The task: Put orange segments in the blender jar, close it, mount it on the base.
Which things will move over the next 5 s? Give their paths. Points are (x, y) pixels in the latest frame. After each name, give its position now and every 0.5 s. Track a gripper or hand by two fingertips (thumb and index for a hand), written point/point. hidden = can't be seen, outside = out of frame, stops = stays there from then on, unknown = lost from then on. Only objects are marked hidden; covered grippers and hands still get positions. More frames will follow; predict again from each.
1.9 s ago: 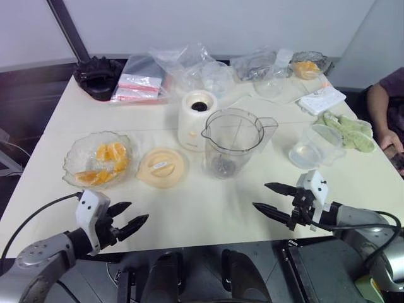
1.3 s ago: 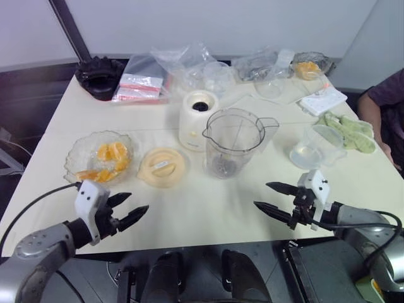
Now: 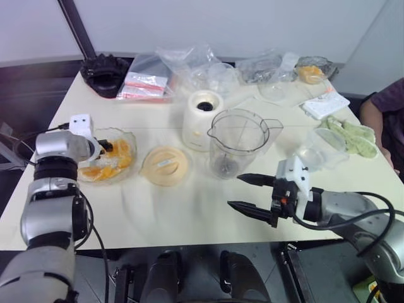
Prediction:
orange segment: (108, 150) (108, 146) (107, 142) (97, 143) (97, 155) (95, 156) (97, 156) (94, 157) (83, 160) (84, 160) (87, 160)
glass bowl of orange segments: (102, 156) (102, 156) (102, 156) (101, 156) (103, 155) (101, 156) (102, 156) (99, 157) (90, 157) stops
left gripper: (106, 143)/(113, 149) (108, 146)/(117, 154) (108, 145)/(116, 152) (103, 123)/(107, 128) (108, 116)/(114, 120) (111, 145)/(120, 150) (107, 150)/(116, 155) (105, 150)/(113, 155) (92, 152)/(98, 160) (92, 143)/(98, 151) (95, 153)/(102, 160)
right gripper: (227, 202)/(237, 177) (228, 199)/(239, 175) (227, 199)/(238, 174) (237, 199)/(248, 178) (250, 197)/(262, 178) (251, 194)/(263, 174) (247, 194)/(259, 173) (245, 196)/(258, 176) (244, 197)/(257, 177) (244, 199)/(256, 180) (242, 201)/(255, 182)
human hand: (386, 158)/(396, 172) (386, 158)/(397, 173) (386, 158)/(397, 173) (386, 158)/(396, 172) (387, 159)/(398, 174) (385, 158)/(395, 172) (386, 159)/(397, 174) (382, 157)/(391, 170) (379, 155)/(388, 168) (381, 157)/(391, 170) (382, 157)/(391, 170)

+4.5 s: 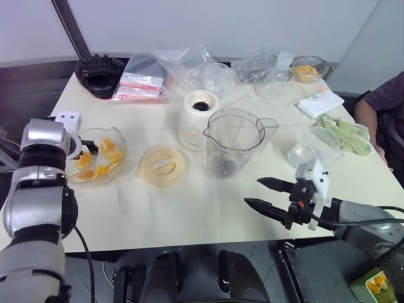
orange segment: (84, 160) (87, 160) (85, 159) (83, 158) (85, 154) (109, 104) (236, 75) (249, 122) (232, 158) stops
left gripper: (92, 143)/(98, 151) (95, 153)/(102, 160) (88, 153)/(96, 160) (83, 154)/(93, 160) (83, 153)/(88, 158) (109, 108)/(112, 112) (234, 80)/(237, 85) (247, 103)/(253, 114) (233, 82)/(244, 100) (199, 117)/(209, 137) (197, 144)/(205, 167)
right gripper: (244, 199)/(256, 180) (242, 201)/(255, 182) (242, 201)/(255, 181) (243, 199)/(256, 180) (244, 201)/(256, 182) (265, 191)/(278, 175) (262, 194)/(277, 178) (264, 191)/(282, 178) (286, 183)/(308, 174) (330, 175)/(358, 177) (329, 160)/(351, 159)
human hand: (381, 157)/(391, 170) (382, 157)/(391, 170) (383, 158)/(392, 171) (384, 158)/(393, 172) (384, 158)/(392, 170) (384, 157)/(389, 165) (386, 156)/(391, 163) (383, 154)/(387, 160) (383, 154)/(387, 160) (382, 153)/(386, 159) (377, 149)/(383, 155)

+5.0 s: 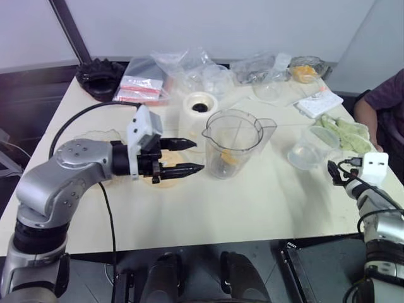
clear plastic measuring cup: (314, 147) (314, 147) (311, 145) (311, 141) (309, 122) (305, 75) (285, 72) (265, 70) (258, 74) (255, 79) (291, 79)
left gripper: (197, 144)/(205, 167) (198, 142)/(206, 164) (195, 141)/(204, 163) (187, 141)/(198, 163) (175, 131)/(186, 151) (168, 124)/(178, 143) (169, 124)/(180, 144) (170, 125)/(181, 144) (171, 125)/(181, 144) (172, 126)/(182, 144) (174, 127)/(184, 147)
right gripper: (329, 160)/(351, 159) (324, 157)/(345, 155) (325, 150)/(341, 147) (328, 143)/(333, 141) (327, 123)/(333, 120) (329, 75)/(335, 70) (308, 62)/(313, 57) (288, 50)/(291, 45) (278, 50)/(282, 44) (274, 53)/(279, 46) (306, 74)/(312, 69)
human hand: (377, 149)/(383, 155) (376, 148)/(381, 155) (374, 146)/(379, 153) (373, 145)/(378, 152) (371, 143)/(376, 150) outside outside outside outside outside outside

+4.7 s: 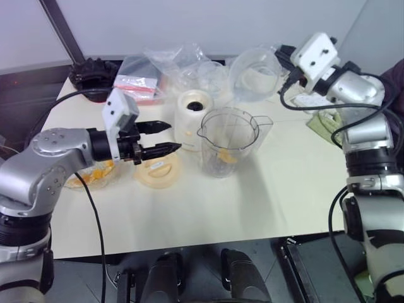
orange segment: (226, 157) (228, 157) (229, 157) (229, 157) (229, 157) (229, 157) (229, 157) (231, 157) (235, 157) stops
glass bowl of orange segments: (88, 160) (90, 159) (91, 158) (91, 158) (91, 158) (91, 158) (91, 158) (94, 157) (98, 154) stops
clear plastic measuring cup: (256, 75) (314, 81) (335, 103) (331, 135) (328, 154) (329, 155) (329, 157) (332, 158) (338, 161) stops
pale orange blender lid: (158, 169) (160, 168) (160, 168) (160, 168) (160, 168) (160, 168) (160, 168) (163, 167) (166, 167) (166, 166) (159, 127)
clear blender jar: (228, 141) (230, 141) (231, 141) (231, 141) (231, 141) (231, 141) (231, 141) (234, 142) (239, 143) stops
left gripper: (172, 126)/(182, 145) (175, 127)/(185, 147) (178, 130)/(188, 150) (181, 133)/(190, 153) (182, 135)/(192, 155) (183, 136)/(192, 156) (177, 140)/(186, 159) (166, 146)/(172, 162) (167, 150)/(171, 166) (170, 156)/(173, 168) (162, 119)/(166, 128)
right gripper: (275, 52)/(280, 46) (327, 88)/(333, 84) (347, 120)/(354, 116) (346, 147)/(352, 144) (341, 165)/(353, 161) (335, 171)/(357, 167) (333, 178)/(358, 179) (327, 193)/(354, 195) (305, 201)/(330, 193) (280, 183)/(301, 169) (274, 178)/(295, 163)
human hand: outside outside outside outside (377, 143)/(383, 149) (373, 136)/(378, 143) (369, 131)/(374, 137) outside outside outside outside

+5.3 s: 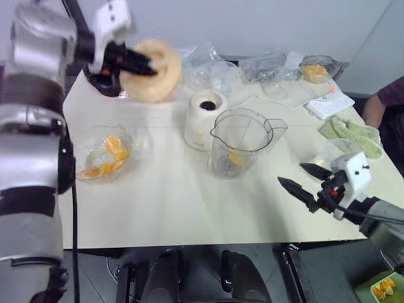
orange segment: (235, 157) (235, 157) (235, 157) (236, 158) (237, 159) (237, 161) (238, 162) (239, 162) (237, 161) (237, 160) (229, 133)
clear plastic measuring cup: (338, 161) (338, 161) (338, 161) (338, 161) (337, 161) (334, 161) (334, 161) (334, 161) (333, 159) (333, 158) (331, 156)
pale orange blender lid: (150, 71) (237, 76) (243, 117) (242, 126) (242, 132) (241, 135) (242, 136) (245, 134) (242, 133) (242, 132) (237, 95)
clear blender jar: (240, 143) (240, 143) (240, 143) (240, 143) (240, 144) (240, 145) (240, 147) (242, 147) (240, 146) (240, 145) (232, 116)
left gripper: (152, 60)/(157, 73) (237, 64)/(241, 78) (247, 107)/(249, 118) (246, 117)/(247, 128) (245, 124)/(246, 135) (246, 126)/(246, 137) (247, 127)/(247, 138) (249, 126)/(251, 134) (251, 109)/(259, 125) (245, 41)/(256, 63) (194, 73)/(210, 92)
right gripper: (277, 177)/(299, 164) (272, 162)/(295, 149) (271, 163)/(296, 153) (267, 154)/(291, 146) (262, 149)/(282, 141) (264, 147)/(279, 139) (267, 148)/(274, 142) (269, 148)/(275, 143) (267, 146)/(274, 141) (267, 144)/(273, 139) (260, 114)/(266, 109)
human hand: outside (386, 148)/(395, 157) (383, 147)/(392, 158) (384, 148)/(393, 160) (384, 149)/(393, 160) (381, 147)/(389, 157) (378, 147)/(383, 153) (380, 152)/(388, 162) (379, 146)/(383, 152) outside outside

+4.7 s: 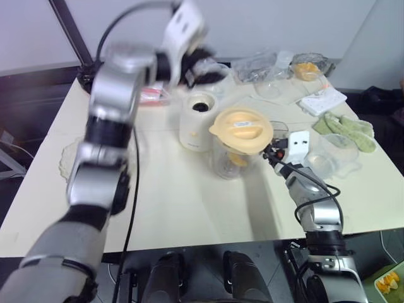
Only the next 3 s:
orange segment: (237, 160) (224, 115) (211, 70) (206, 78) (204, 88) stops
pale orange blender lid: (242, 131) (234, 72) (226, 13) (212, 18) (204, 32) (196, 38) (195, 36)
clear blender jar: (240, 145) (227, 97) (214, 49) (207, 57) (203, 69) (198, 73) (198, 73)
left gripper: (213, 53)/(226, 76) (182, 87)/(199, 103) (151, 120)/(171, 130) (139, 125)/(160, 133) (138, 126)/(159, 133) (142, 127)/(163, 134) (146, 127)/(167, 134)
right gripper: (267, 143)/(273, 138) (255, 94)/(261, 89) (242, 45)/(249, 40) (234, 54)/(240, 49) (230, 65)/(236, 60) (224, 71)/(233, 65) (219, 95)/(239, 90)

